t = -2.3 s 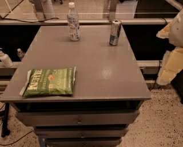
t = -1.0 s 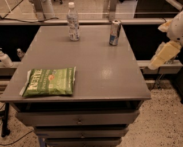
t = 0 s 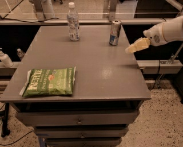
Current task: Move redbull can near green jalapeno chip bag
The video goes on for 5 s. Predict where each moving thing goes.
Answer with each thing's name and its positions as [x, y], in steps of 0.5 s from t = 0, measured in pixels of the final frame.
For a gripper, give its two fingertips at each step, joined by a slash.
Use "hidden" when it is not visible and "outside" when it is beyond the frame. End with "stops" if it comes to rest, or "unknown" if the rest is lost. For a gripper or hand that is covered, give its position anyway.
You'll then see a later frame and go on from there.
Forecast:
red bull can: [115, 33] [115, 33] [115, 33] [115, 33] [115, 33] [115, 33] [114, 33] [109, 35] [105, 36] [101, 37] [98, 38]
robot gripper: [127, 51]/[144, 32] [124, 48]/[142, 31] [122, 46]/[140, 30] [119, 42]/[137, 27] [112, 37]/[130, 25] [107, 35]/[121, 25] [105, 33]/[112, 28] [101, 34]/[106, 28] [96, 36]/[101, 29] [93, 36]/[98, 29] [90, 38]/[95, 30]

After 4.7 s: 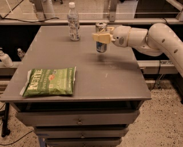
red bull can: [102, 37] [97, 39] [91, 44] [87, 51] [84, 57] [83, 60] [82, 60] [82, 61] stops
robot gripper: [93, 36]/[98, 29] [88, 38]/[94, 31] [83, 44]/[88, 36] [78, 51]/[83, 43] [74, 57]/[81, 49] [73, 59]/[79, 51] [73, 60]/[79, 52] [71, 64]/[80, 50] [71, 71]/[86, 47] [80, 68]/[96, 44] [104, 57]/[127, 28]

